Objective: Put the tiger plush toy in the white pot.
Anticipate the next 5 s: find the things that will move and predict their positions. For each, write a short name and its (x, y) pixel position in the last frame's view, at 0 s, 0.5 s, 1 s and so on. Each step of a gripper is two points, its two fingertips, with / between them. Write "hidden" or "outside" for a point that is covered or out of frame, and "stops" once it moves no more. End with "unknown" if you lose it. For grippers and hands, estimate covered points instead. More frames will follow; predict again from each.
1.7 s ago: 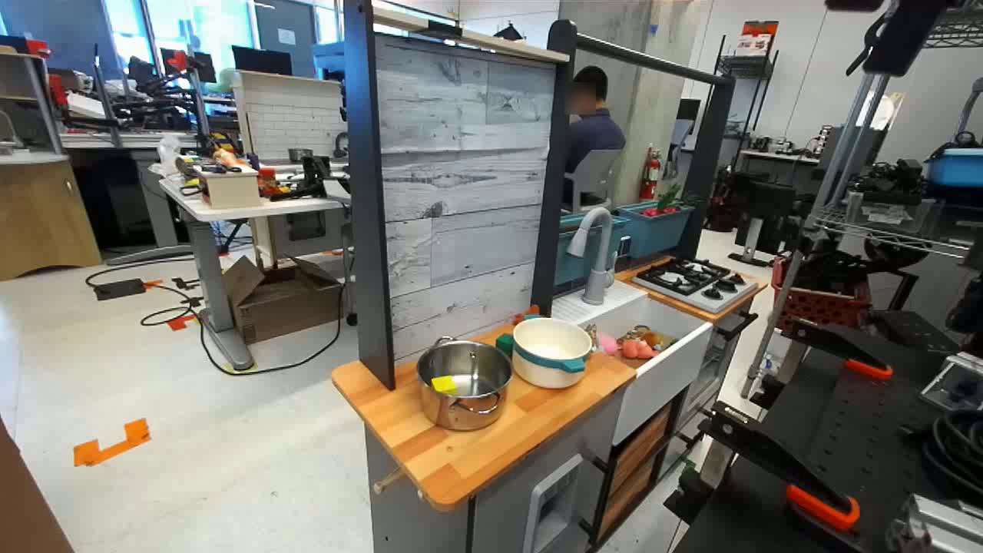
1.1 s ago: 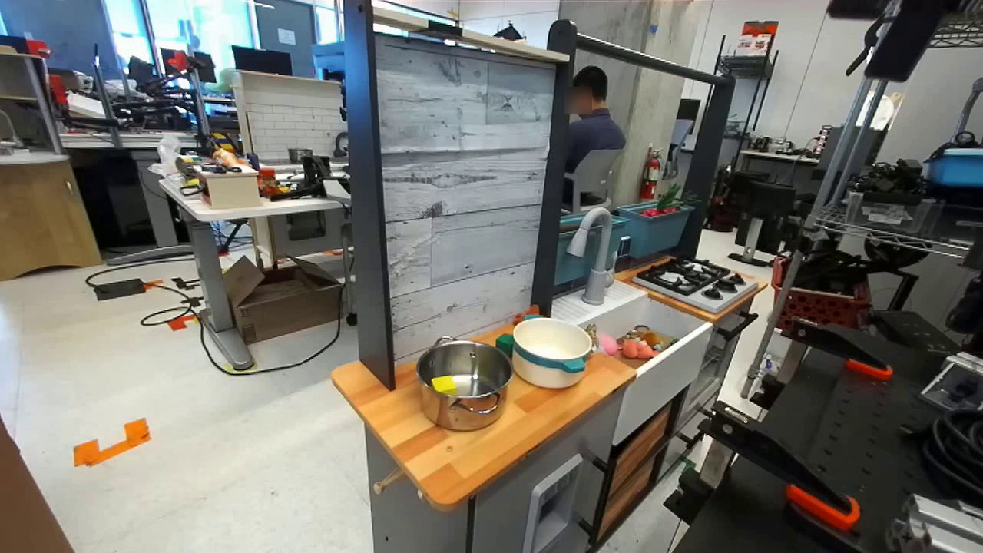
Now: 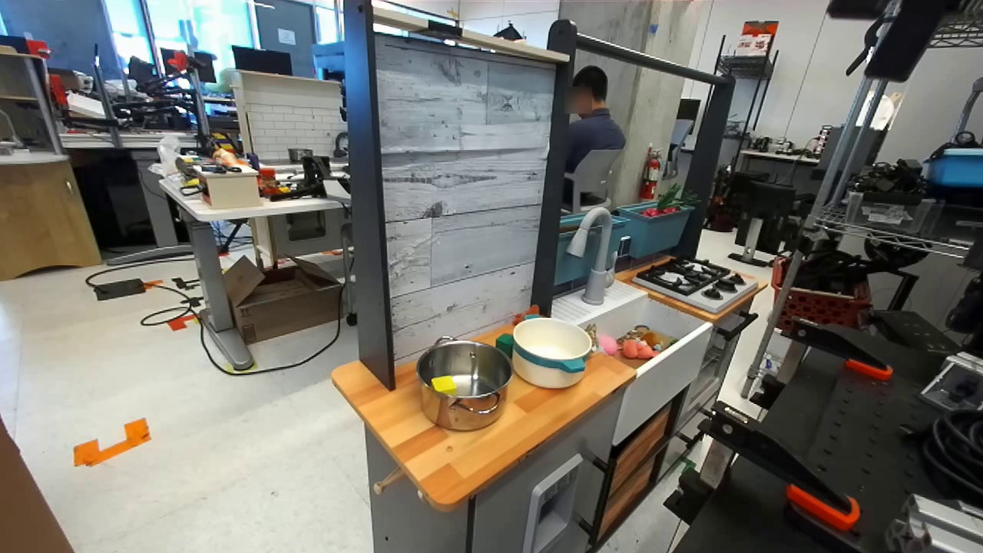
gripper: (883, 75)/(854, 20) (883, 75)/(854, 20) (866, 61)/(834, 3) (753, 58)/(701, 20) (684, 66)/(631, 44) (632, 66)/(579, 53) outside (671, 22)/(613, 37) (666, 55)/(613, 73) (614, 100)/(566, 107) (586, 204)/(541, 209)

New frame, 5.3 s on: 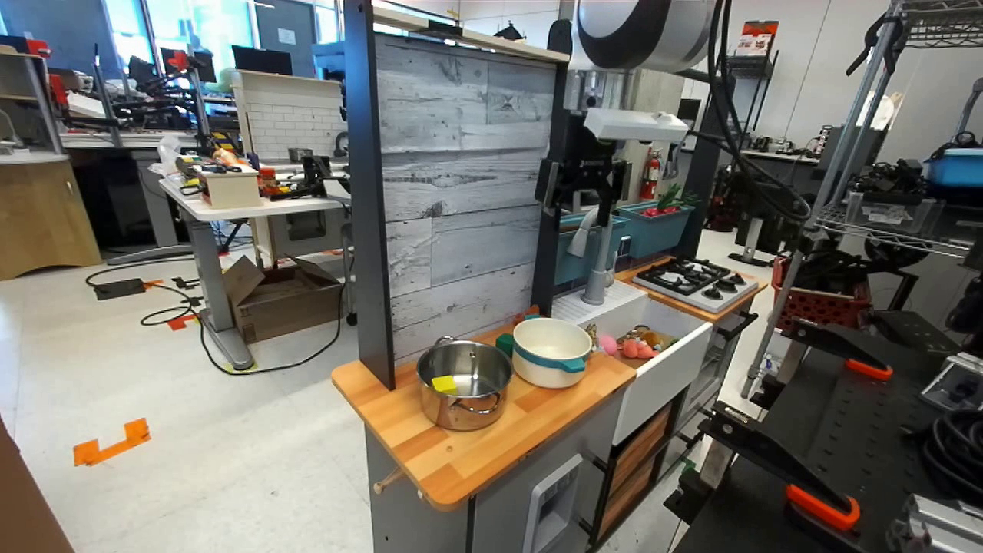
tiger plush toy: (590, 339) (590, 339) (590, 339) (590, 339) (590, 339) (590, 339) (590, 339) (591, 341) (586, 332) (578, 318) (570, 305)
gripper: (600, 225)/(555, 230) (620, 238)/(578, 245) (633, 272)/(590, 278) (616, 274)/(574, 282) (595, 290)/(554, 302) (593, 299)/(553, 312) (599, 305)/(559, 319) (618, 318)/(577, 332) (622, 336)/(595, 346) (598, 341)/(596, 342) (579, 297)/(578, 298)

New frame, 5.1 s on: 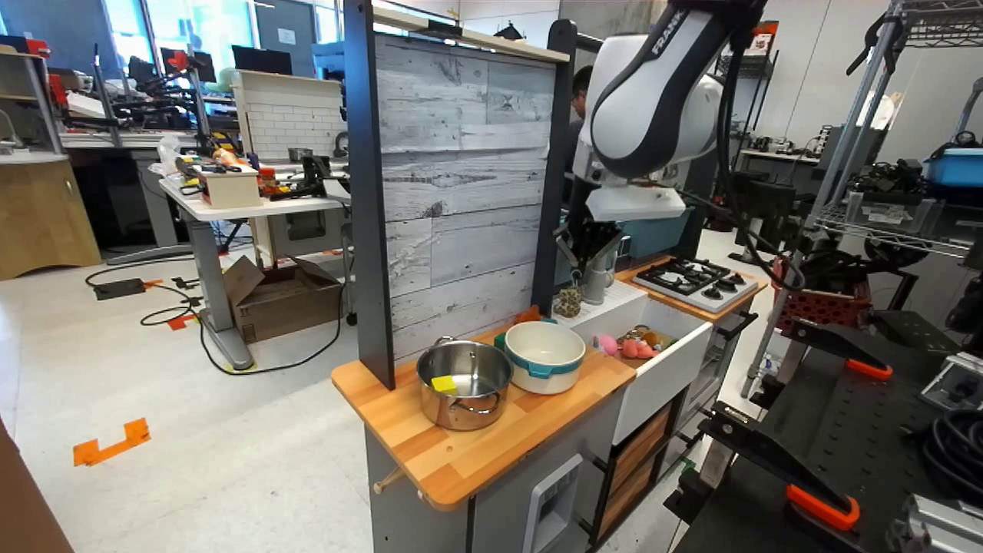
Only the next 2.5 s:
tiger plush toy: (568, 301) (575, 268) (550, 269) (537, 285) (561, 352) (559, 361)
gripper: (577, 277)/(576, 277) (578, 240)/(578, 240) (553, 238)/(552, 238) (532, 234)/(532, 234) (542, 231)/(521, 234) (553, 226)/(514, 233)

